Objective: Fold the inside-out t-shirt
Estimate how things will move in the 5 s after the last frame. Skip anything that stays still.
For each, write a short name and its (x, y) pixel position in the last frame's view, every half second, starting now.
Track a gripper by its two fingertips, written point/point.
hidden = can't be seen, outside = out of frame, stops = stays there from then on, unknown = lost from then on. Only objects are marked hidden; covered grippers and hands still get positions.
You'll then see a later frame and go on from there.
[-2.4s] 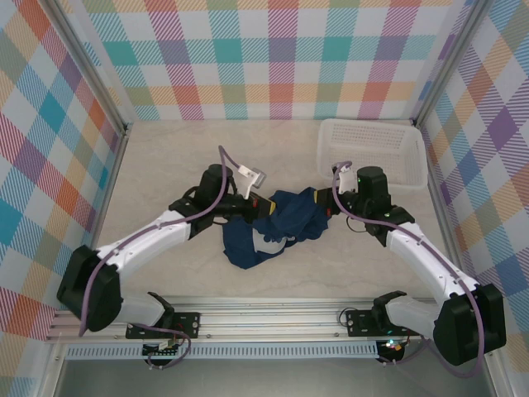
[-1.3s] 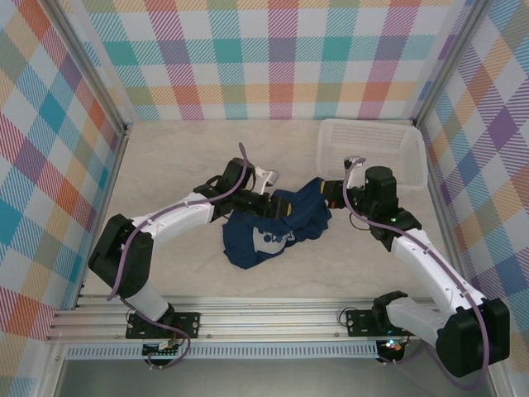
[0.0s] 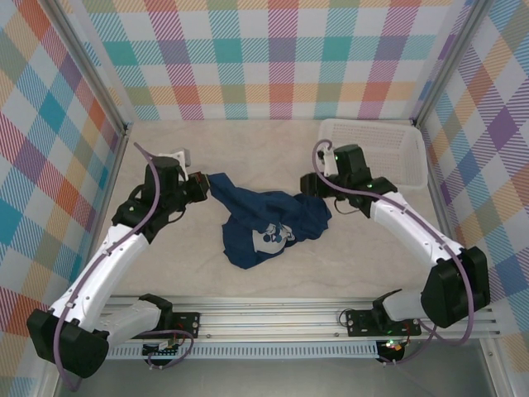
navy blue t-shirt: (267, 221) (260, 202) (254, 183) (233, 181) (218, 204) (221, 212) (222, 212) (223, 211) (240, 206) (267, 198) (280, 196)
white plastic basket: (372, 155) (372, 155) (372, 155) (372, 155) (372, 155) (372, 155) (372, 155) (372, 155) (383, 153) (401, 151) (404, 151)
robot's left gripper: (204, 180)/(204, 180) (186, 162)/(186, 162) (161, 112)/(161, 112) (127, 85)/(127, 85) (159, 161)/(159, 161) (164, 169)/(165, 169) (166, 169)/(166, 169) (166, 169)/(166, 169) (177, 164)/(177, 164) (213, 164)/(213, 164) (229, 170)/(229, 170)
robot's right gripper: (302, 183)/(315, 182) (310, 220)/(312, 220) (338, 143)/(339, 143) (323, 159)/(323, 159) (295, 223)/(307, 220) (284, 200)/(296, 199) (284, 205)/(290, 204) (289, 201)/(289, 201) (301, 166)/(301, 166) (334, 167)/(335, 167) (346, 165)/(346, 165)

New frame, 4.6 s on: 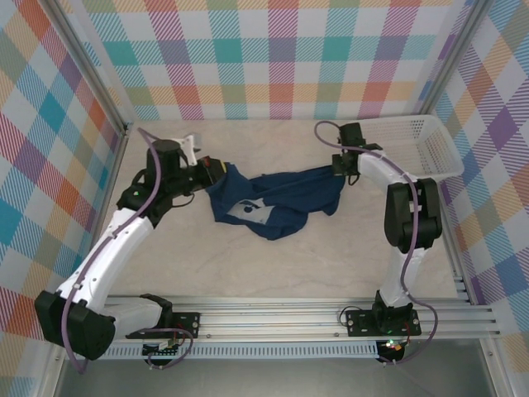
navy blue t-shirt: (273, 197) (282, 196) (262, 182) (243, 168) (223, 141) (234, 160) (229, 174) (219, 125) (217, 156) (227, 183) (231, 201)
robot's left gripper: (224, 166)/(224, 166) (217, 167)/(217, 167) (130, 128)/(130, 128) (117, 105)/(117, 105) (107, 57)/(107, 56) (48, 88)/(49, 88) (111, 77)/(111, 77) (71, 30)/(71, 30) (27, 49)/(27, 49) (126, 59)/(126, 59) (156, 107)/(171, 98)
robot's right gripper: (345, 167)/(345, 167) (344, 162)/(344, 162) (360, 125)/(360, 125) (370, 123)/(370, 123) (362, 83)/(362, 83) (411, 112)/(411, 112) (364, 104)/(364, 104) (366, 58)/(366, 58) (398, 84)/(398, 84) (347, 78)/(347, 78) (305, 118)/(317, 118)

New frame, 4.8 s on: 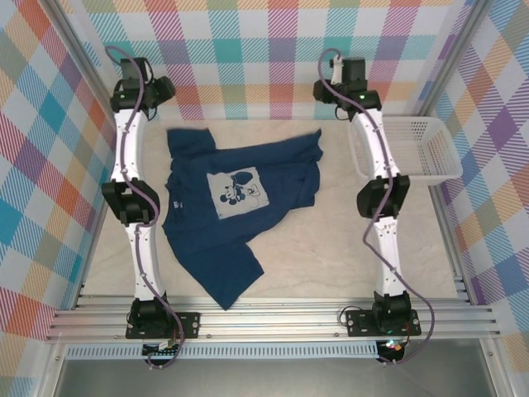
navy blue t-shirt: (231, 202) (231, 201) (231, 201) (231, 201) (237, 197) (239, 197) (240, 198) (241, 197) (244, 197) (248, 198) (248, 198)
robot's left gripper: (156, 93)/(167, 87) (175, 142)/(191, 132) (203, 209)/(218, 200) (201, 218)/(217, 210) (200, 214)/(215, 206) (198, 213)/(213, 205) (198, 213)/(213, 205) (197, 213)/(212, 204) (194, 212)/(208, 203) stops
robot's right gripper: (317, 88)/(327, 88) (300, 184)/(314, 183) (290, 207)/(301, 208) (298, 203)/(300, 203) (314, 194)/(314, 194) (330, 193)/(333, 193) (312, 211)/(326, 214) (328, 206)/(328, 206) (358, 189)/(359, 189) (338, 205)/(350, 206) (332, 219)/(345, 224)

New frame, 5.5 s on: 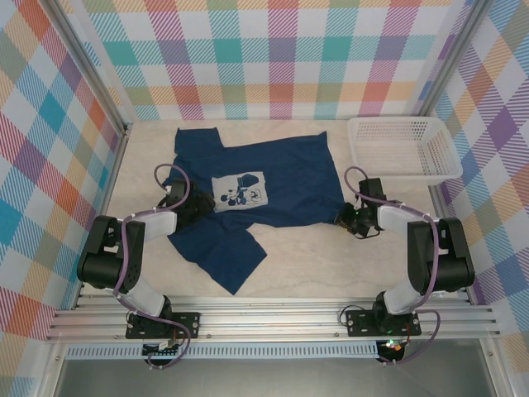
robot's right gripper: (338, 222)/(340, 224) (362, 195)/(362, 195) (353, 179)/(353, 179) (297, 205)/(297, 205) (292, 203)/(294, 201) (295, 209)/(305, 205) (292, 219)/(301, 218) (289, 216)/(295, 216) (318, 193)/(318, 193) (347, 171)/(347, 171) (332, 179)/(333, 179)

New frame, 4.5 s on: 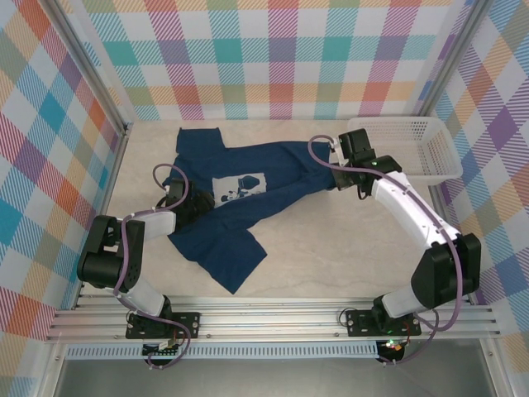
navy blue t-shirt: (238, 198) (240, 198) (240, 198) (240, 198) (240, 198) (240, 198) (241, 187) (245, 161) (230, 173) (216, 185) (227, 192)
robot's left gripper: (194, 211)/(208, 202) (198, 209)/(214, 199) (229, 255)/(250, 258) (232, 271)/(250, 278) (227, 282)/(241, 289) (233, 288)/(237, 290) (228, 233)/(228, 233) (106, 127)/(106, 127) (87, 85)/(88, 85) (6, 91)/(6, 91) (121, 27)/(122, 27)
robot's right gripper: (347, 171)/(347, 171) (332, 179)/(332, 179) (325, 177)/(325, 177) (325, 180)/(325, 180) (326, 182)/(326, 182) (326, 182)/(326, 182) (331, 172)/(331, 172) (371, 108)/(371, 108) (377, 114)/(377, 114) (420, 121)/(420, 121) (377, 91)/(377, 91)

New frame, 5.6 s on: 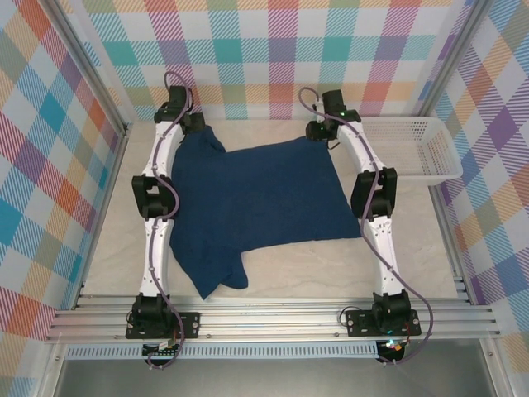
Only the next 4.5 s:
navy blue t-shirt: (249, 200) (248, 199) (250, 197) (256, 185) (256, 185) (256, 185) (256, 185) (256, 185) (256, 185) (256, 192)
robot's left gripper: (183, 126)/(199, 123) (179, 162)/(196, 154) (195, 201)/(211, 193) (206, 169)/(222, 161) (202, 199)/(221, 191) (195, 228)/(216, 219) (192, 247)/(212, 239) (198, 269)/(213, 264) (202, 271)/(204, 270) (203, 261)/(203, 261)
robot's right gripper: (310, 134)/(319, 133) (307, 186)/(320, 185) (309, 203)/(321, 204) (317, 183)/(330, 186) (344, 207)/(359, 210) (351, 212)/(364, 217) (354, 213)/(358, 214) (355, 210)/(359, 211) (357, 212)/(358, 213) (362, 222)/(362, 222)

